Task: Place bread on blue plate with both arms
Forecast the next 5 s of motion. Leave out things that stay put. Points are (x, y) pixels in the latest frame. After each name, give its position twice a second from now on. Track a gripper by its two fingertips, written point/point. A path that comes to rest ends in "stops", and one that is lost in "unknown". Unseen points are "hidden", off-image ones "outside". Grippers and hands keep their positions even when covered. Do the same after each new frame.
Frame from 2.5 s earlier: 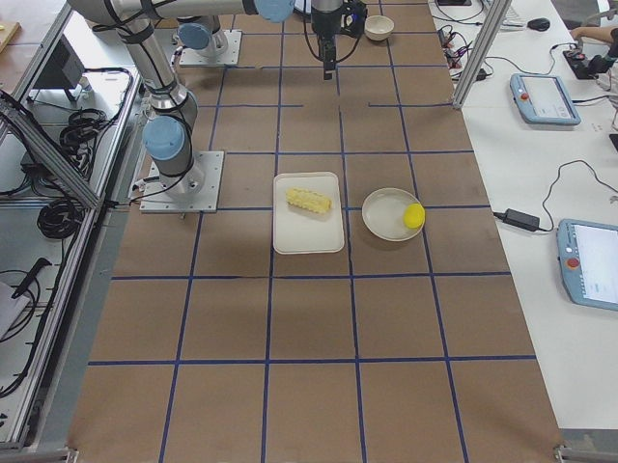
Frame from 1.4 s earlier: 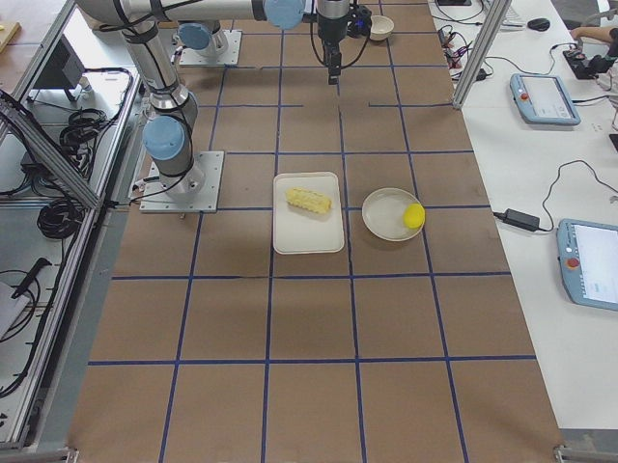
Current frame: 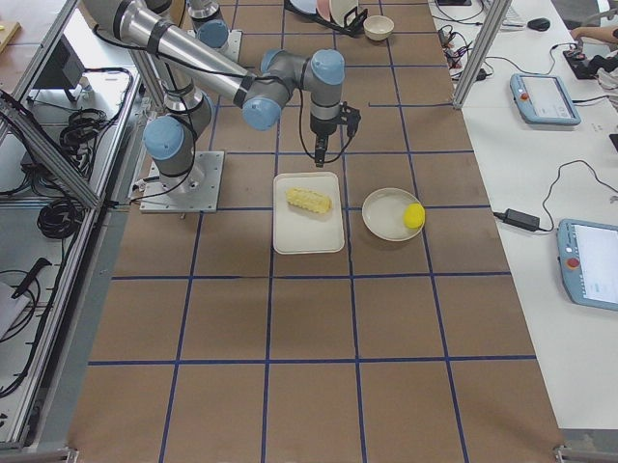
yellow bread: (308, 200) (308, 200) (308, 200) (308, 200) (308, 200) (308, 200) (308, 200) (309, 198) (310, 185) (309, 159) (308, 132)
robot's right gripper: (324, 143)/(320, 165) (316, 172)/(308, 193) (313, 187)/(304, 209) (314, 187)/(305, 208) (316, 187)/(308, 207) (316, 191)/(309, 212) (314, 196)/(309, 212) (312, 203)/(311, 207) (316, 195)/(315, 198) (313, 168)/(312, 171) (307, 135)/(307, 138)

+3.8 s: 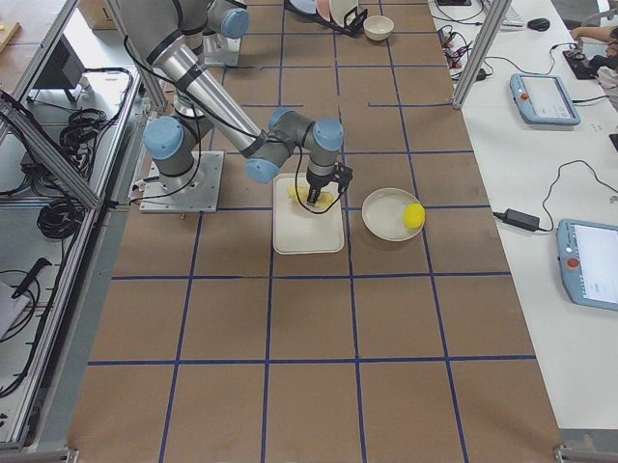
yellow bread: (310, 197) (309, 170) (308, 143) (307, 116) (314, 96) (321, 81) (322, 83) (328, 90) (338, 101) (339, 98) (338, 93)
blue plate: (303, 2) hidden hidden hidden hidden hidden (309, 47) (307, 56) (305, 72) (307, 77) (310, 81)
robot's left gripper: outside outside outside outside outside outside (317, 19)/(317, 19) (317, 49)/(317, 49) (311, 58)/(311, 57) (310, 63)/(311, 61) (311, 58)/(313, 56)
robot's right gripper: (314, 200)/(313, 204) (317, 182)/(316, 186) (307, 147)/(306, 151) (313, 119)/(313, 123) (326, 91)/(327, 95) (325, 86)/(325, 89) (325, 88)/(326, 91) (334, 92)/(335, 95) (343, 107)/(344, 109) stops

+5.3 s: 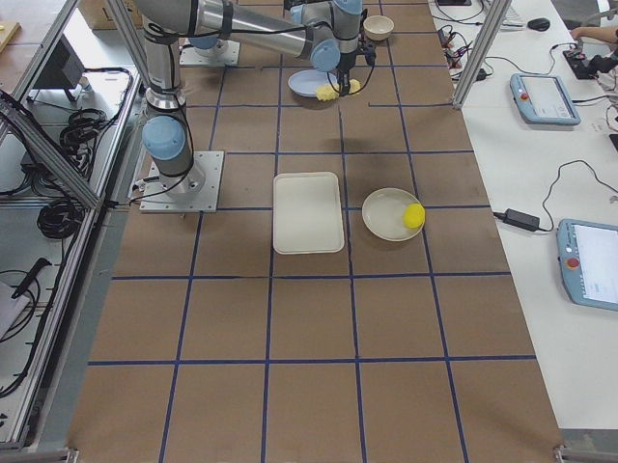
yellow bread: (338, 90) (329, 83) (322, 80) (319, 84) (316, 87) stops
robot's left gripper: (316, 46)/(315, 51) (309, 12)/(306, 22) outside outside outside outside outside stops
robot's right gripper: (341, 94)/(342, 97) (333, 86)/(333, 88) (324, 83)/(324, 86) (320, 80)/(320, 83) (318, 81)/(318, 83) (320, 73)/(320, 86) (326, 71)/(328, 86) (355, 74)/(359, 90) (329, 74)/(331, 94) (305, 57)/(305, 78) (304, 51)/(301, 73)

